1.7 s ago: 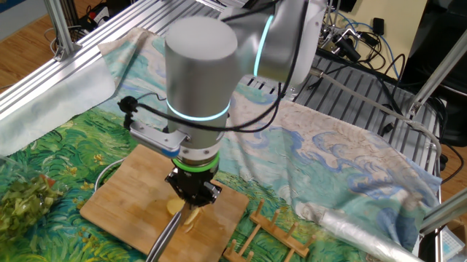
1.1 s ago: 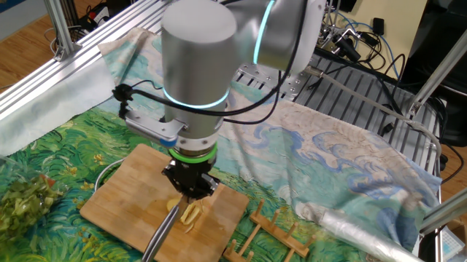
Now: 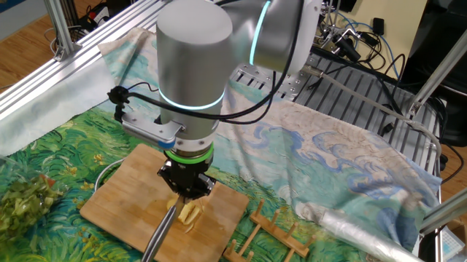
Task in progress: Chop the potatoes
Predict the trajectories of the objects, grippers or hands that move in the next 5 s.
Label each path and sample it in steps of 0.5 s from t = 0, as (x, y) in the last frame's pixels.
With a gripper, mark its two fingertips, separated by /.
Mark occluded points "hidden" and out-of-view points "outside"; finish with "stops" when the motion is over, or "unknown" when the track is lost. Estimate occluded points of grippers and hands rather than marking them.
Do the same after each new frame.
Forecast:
steel kitchen knife: (174, 210) (175, 212) (176, 214) (177, 215) (178, 217) (179, 219) (180, 219) (177, 214) (174, 209) (174, 210) (176, 214)
gripper: (187, 200)/(187, 200) (188, 209)/(187, 208) (189, 208)/(188, 208) (190, 204)/(189, 204) (191, 205)/(191, 205) (193, 208)/(193, 208) (192, 209)/(192, 209) (194, 202)/(193, 201) (190, 197)/(189, 197) (188, 196)/(187, 196) (189, 200)/(189, 200)

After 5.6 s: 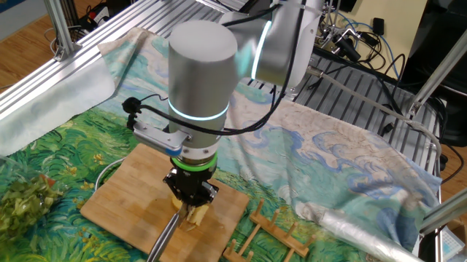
steel kitchen knife: (177, 218) (178, 219) (175, 211) (173, 209) (174, 215) (177, 218) (177, 219) (175, 209) stops
gripper: (191, 207)/(190, 207) (194, 205)/(193, 205) (191, 196)/(190, 196) (188, 196)/(187, 196) (187, 198)/(187, 198) (191, 207)/(190, 207) (190, 207)/(190, 207) (191, 197)/(190, 197) (187, 196)/(187, 196) stops

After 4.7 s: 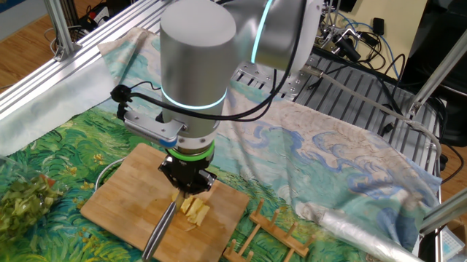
gripper: (187, 194)/(187, 194) (186, 194)/(186, 193) (187, 200)/(186, 199) (188, 202)/(188, 202) (188, 202)/(187, 202) (188, 199)/(187, 199) (188, 203)/(188, 203) (188, 203)/(187, 203) (189, 196)/(188, 196) (189, 204)/(188, 204) (189, 204)/(188, 204)

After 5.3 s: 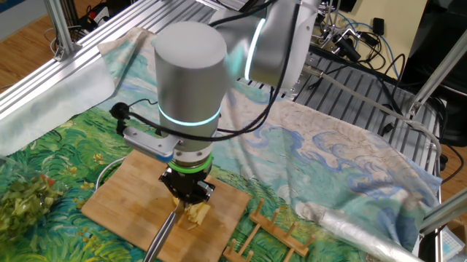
steel kitchen knife: (174, 215) (174, 210) (174, 208) (175, 211) (176, 214) (176, 212) (174, 206) (173, 202) (172, 200) (174, 210) (174, 211)
gripper: (189, 203)/(188, 203) (189, 197)/(188, 197) (189, 195)/(188, 195) (191, 203)/(191, 203) (191, 202)/(191, 202) (193, 199)/(192, 199) (192, 189)/(192, 189) (189, 189)/(188, 189) (188, 188)/(188, 188) (189, 194)/(188, 194) (190, 199)/(189, 199)

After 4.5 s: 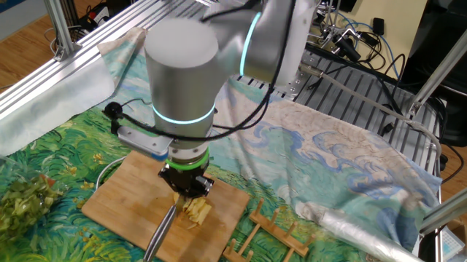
steel kitchen knife: (174, 210) (174, 211) (174, 211) (174, 207) (174, 208) (175, 205) (177, 202) (178, 210) (177, 208) (178, 207) (175, 199)
gripper: (189, 198)/(188, 198) (190, 199)/(189, 199) (189, 198)/(189, 198) (188, 195)/(188, 195) (188, 194)/(188, 194) (190, 191)/(189, 191) (192, 191)/(191, 190) (193, 198)/(192, 198) (192, 198)/(192, 198) (194, 191)/(194, 191) (189, 187)/(188, 187)

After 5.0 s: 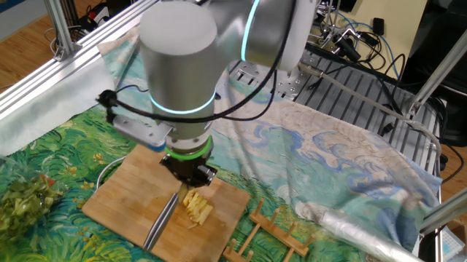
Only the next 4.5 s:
steel kitchen knife: (175, 199) (174, 199) (173, 200) (175, 206) (175, 207) (174, 207) (173, 203) (173, 199) (175, 203) (177, 209)
gripper: (192, 186)/(191, 185) (188, 186)/(188, 185) (188, 187)/(187, 187) (188, 190)/(188, 190) (190, 194)/(189, 194) (189, 195)/(188, 194) (188, 191)/(188, 191) (188, 187)/(187, 187) (189, 185)/(189, 185) (190, 199)/(190, 199)

